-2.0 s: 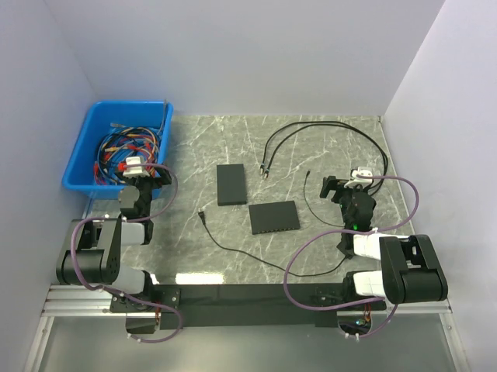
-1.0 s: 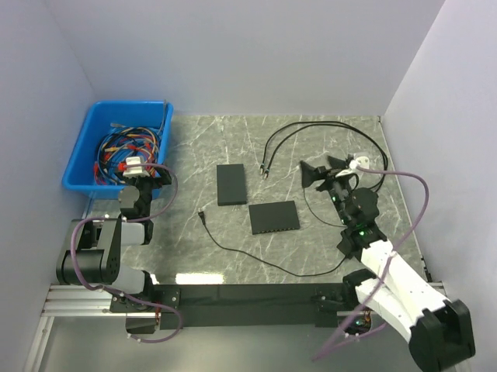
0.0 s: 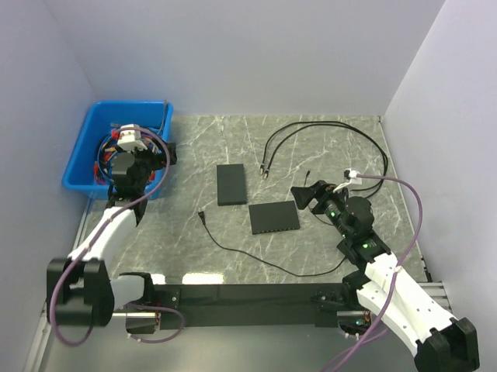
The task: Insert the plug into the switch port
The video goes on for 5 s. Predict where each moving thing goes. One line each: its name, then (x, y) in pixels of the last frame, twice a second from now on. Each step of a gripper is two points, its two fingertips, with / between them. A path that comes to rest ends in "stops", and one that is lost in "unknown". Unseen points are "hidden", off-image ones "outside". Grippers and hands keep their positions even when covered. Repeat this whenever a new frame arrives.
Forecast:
small black network switch: (231, 184) (231, 184) (231, 184) (231, 184) (231, 184) (231, 184) (233, 186) (240, 191) stops
robot's left gripper: (149, 147)/(174, 142) (165, 134)/(185, 138) (219, 145)/(236, 150) (221, 152)/(246, 153) (210, 163)/(234, 162) (210, 170)/(233, 168) (219, 173)/(242, 171) (237, 175)/(259, 179) (223, 176)/(246, 179) (202, 184)/(226, 182) (192, 188)/(216, 184)
robot's right gripper: (292, 188)/(310, 189) (293, 188)/(310, 189) (293, 188)/(311, 190) (292, 190)/(310, 192) (292, 192)/(310, 195) (291, 194)/(309, 197) (290, 195)/(309, 198) (291, 196)/(309, 199) (300, 180)/(318, 187) (309, 170)/(318, 174) (307, 174)/(315, 178)

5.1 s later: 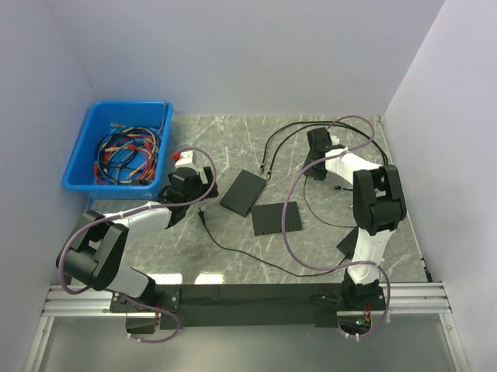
large black network switch: (276, 219) (276, 219) (276, 219) (276, 219) (276, 219) (276, 219) (276, 219) (249, 235) (226, 249) stops
black barrel plug on thin cable: (308, 173) (308, 173) (308, 173) (305, 175) (297, 185) (293, 199) (297, 202) (276, 216) (271, 218) (272, 207) (271, 202)
black mains power cord: (266, 262) (266, 262) (266, 262) (266, 262) (266, 262) (266, 262) (266, 262) (264, 268) (260, 280) stops
robot's left gripper: (192, 188)/(215, 184) (192, 188)/(215, 184) (191, 188)/(215, 184) (190, 188)/(214, 184) (193, 185)/(217, 181) (198, 179)/(221, 177) (196, 183)/(219, 180) (193, 181)/(216, 177) (193, 180)/(216, 176) (210, 165)/(228, 164) (219, 167)/(230, 169)
robot's right gripper: (307, 175)/(315, 178) (305, 170)/(311, 172) (307, 175)/(310, 176) (308, 175)/(308, 175) (283, 178)/(283, 178) (299, 192)/(299, 192) (303, 204)/(303, 204) (260, 228)/(260, 228) (276, 214)/(276, 214) (269, 205)/(269, 205) (266, 207)/(266, 207)

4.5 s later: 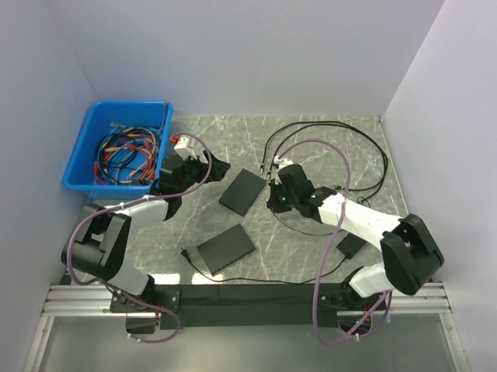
robot's left gripper: (210, 165)/(228, 164) (219, 167)/(230, 169) (223, 169)/(236, 173) (230, 174)/(243, 178) (237, 173)/(249, 177) (245, 173)/(258, 178) (246, 173)/(258, 178) (246, 173)/(258, 178) (244, 173)/(258, 177) (241, 171)/(255, 175) (241, 170)/(255, 175)
robot's right gripper: (269, 205)/(269, 205) (266, 207)/(266, 207) (271, 194)/(271, 194) (271, 198)/(271, 198) (270, 196)/(270, 196) (269, 196)/(269, 196) (268, 197)/(268, 197) (266, 198)/(266, 198) stops

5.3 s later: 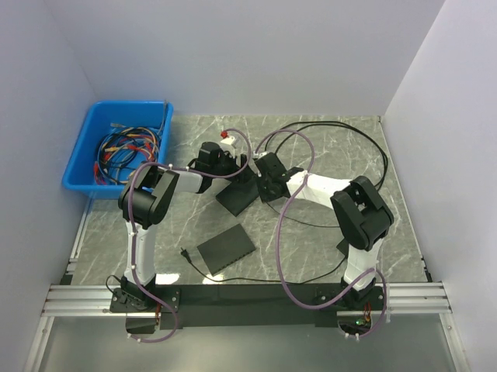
black barrel plug on thin cable: (265, 200) (264, 198) (264, 198) (263, 198) (268, 200) (276, 201) (273, 219) (265, 214) stops
robot's left gripper: (241, 171)/(255, 176) (242, 171)/(255, 177) (242, 171)/(255, 177) (243, 172)/(255, 178) (243, 172)/(255, 178) (252, 172)/(262, 180) (248, 171)/(258, 177) (238, 167)/(249, 171) (241, 170)/(251, 175) (244, 172)/(253, 176) (247, 177)/(255, 182)
robot's right gripper: (264, 199)/(264, 199) (264, 199)/(264, 199) (264, 195)/(264, 195) (263, 196)/(263, 196) (264, 196)/(264, 196) (277, 199)/(277, 199) (271, 217)/(271, 217) (264, 213)/(264, 213) (266, 208)/(266, 208) stops

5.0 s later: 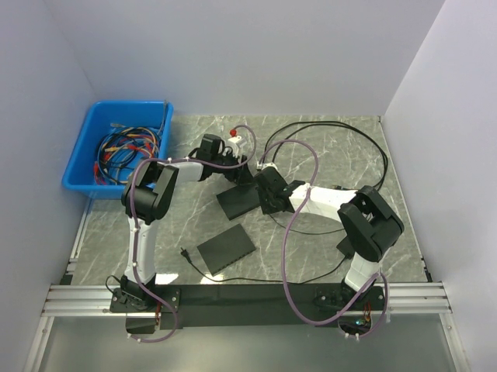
small black network switch: (242, 199) (242, 199) (242, 199) (242, 199) (242, 199) (242, 199) (243, 199) (244, 196) (245, 194) (247, 191) (250, 188)
robot's left gripper: (247, 177)/(255, 182) (249, 178)/(257, 184) (250, 179)/(258, 184) (251, 179)/(258, 184) (251, 179)/(259, 184) (252, 179)/(259, 184) (252, 179)/(259, 184) (255, 178)/(261, 184) (258, 177)/(263, 182) (262, 176)/(266, 181) (263, 176)/(268, 182)
robot's right gripper: (267, 209)/(267, 209) (266, 209)/(266, 209) (264, 207)/(264, 207) (265, 206)/(265, 206) (266, 207)/(266, 207) (266, 206)/(266, 206) (264, 205)/(264, 205) (267, 203)/(267, 203) (268, 201)/(268, 201) (269, 199)/(269, 199) (270, 198)/(270, 198)

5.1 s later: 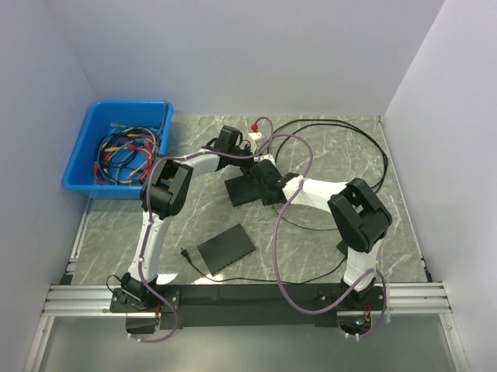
small black network switch: (250, 188) (251, 186) (252, 185) (252, 188) (253, 199) (250, 201) (250, 202) (247, 205) (239, 205) stops
black barrel plug on thin cable: (271, 205) (272, 202) (271, 201) (270, 202) (268, 216) (266, 218) (266, 218) (267, 216) (262, 209) stops
robot's left gripper: (263, 176)/(268, 181) (265, 174)/(269, 180) (265, 174)/(269, 180) (266, 177)/(270, 182) (271, 190)/(275, 193) (265, 189)/(270, 192) (240, 176)/(252, 177) (228, 193)/(242, 192) (219, 195)/(232, 192) (211, 196)/(225, 192) (208, 196)/(221, 192)
robot's right gripper: (270, 198)/(270, 198) (271, 196)/(271, 196) (268, 195)/(275, 193) (268, 194)/(282, 190) (266, 195)/(280, 194) (266, 205)/(279, 205) (267, 210)/(279, 210) (261, 202)/(272, 203) (242, 182)/(252, 183) (265, 186)/(275, 188) (257, 201)/(267, 204)

